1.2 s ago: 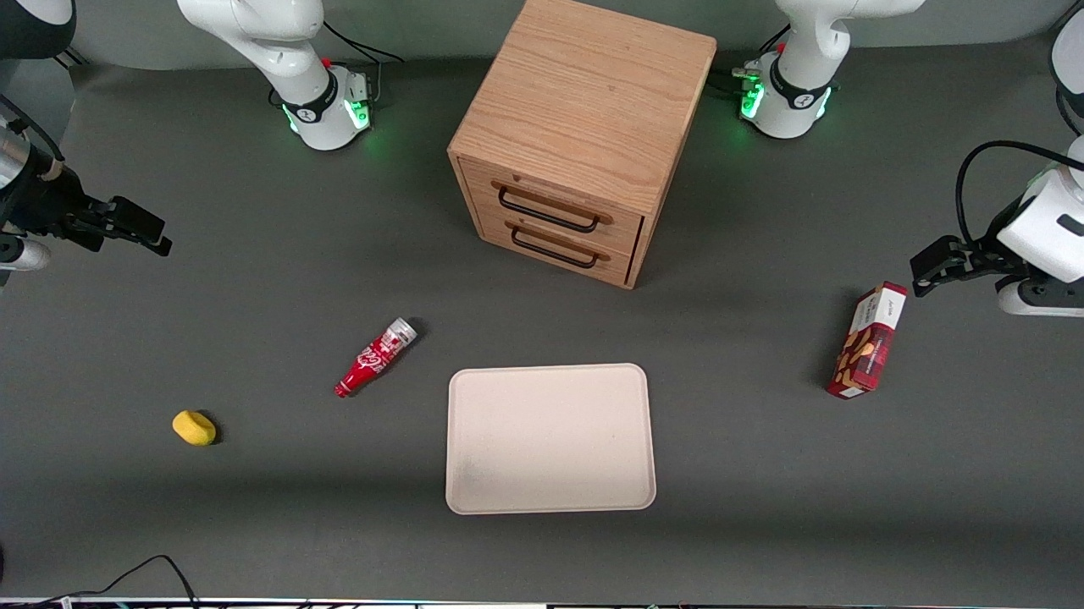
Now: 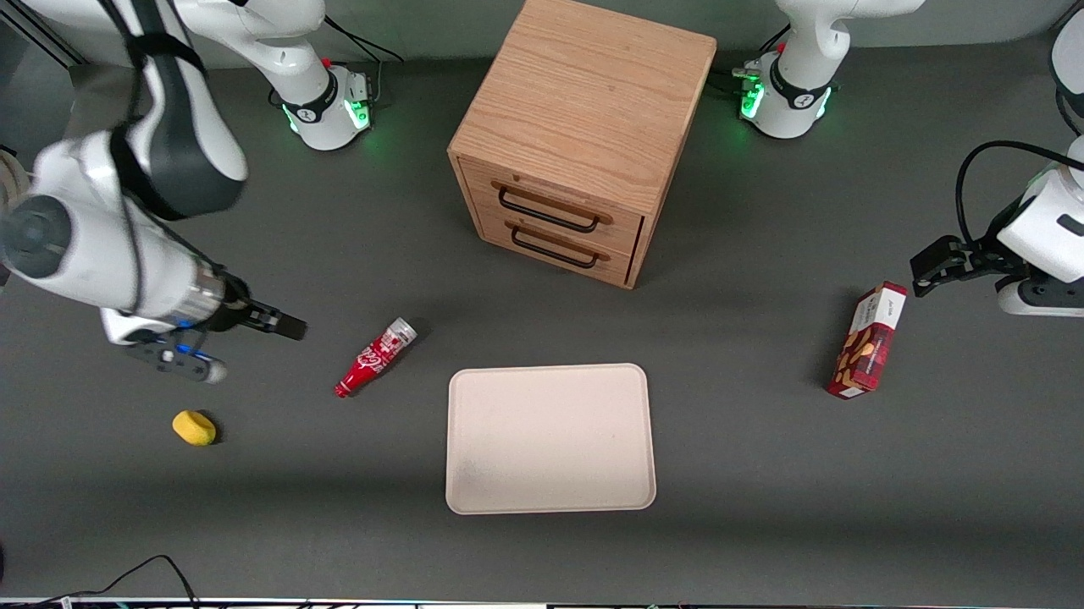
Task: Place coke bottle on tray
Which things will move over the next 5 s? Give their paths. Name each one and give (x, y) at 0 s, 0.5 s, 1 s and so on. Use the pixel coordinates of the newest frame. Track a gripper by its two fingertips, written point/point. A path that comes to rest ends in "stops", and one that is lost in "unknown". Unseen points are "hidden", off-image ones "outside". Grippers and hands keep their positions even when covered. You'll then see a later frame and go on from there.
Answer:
red coke bottle: (378, 357) (378, 357) (378, 357) (378, 357) (372, 367) (371, 388) (388, 410) (453, 419) (469, 425) stops
gripper: (256, 316)/(304, 333) (326, 336)/(362, 362) (363, 334)/(392, 364) (371, 340)/(393, 364) (372, 351)/(389, 369) (360, 376)/(381, 394) (379, 402)/(408, 409) (447, 409)/(474, 407) (458, 418)/(485, 415) (461, 421)/(487, 418) (451, 427)/(492, 423)

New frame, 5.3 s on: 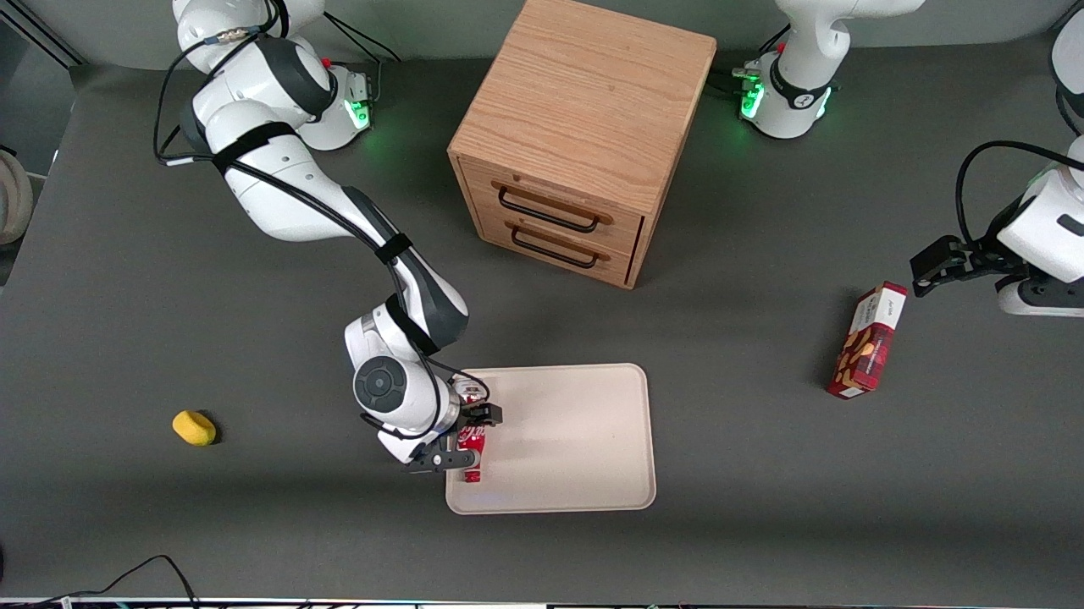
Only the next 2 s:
gripper: (448, 427)/(493, 423) (447, 433)/(492, 428) (371, 428)/(423, 427) (245, 341)/(305, 342) (174, 282)/(234, 284)

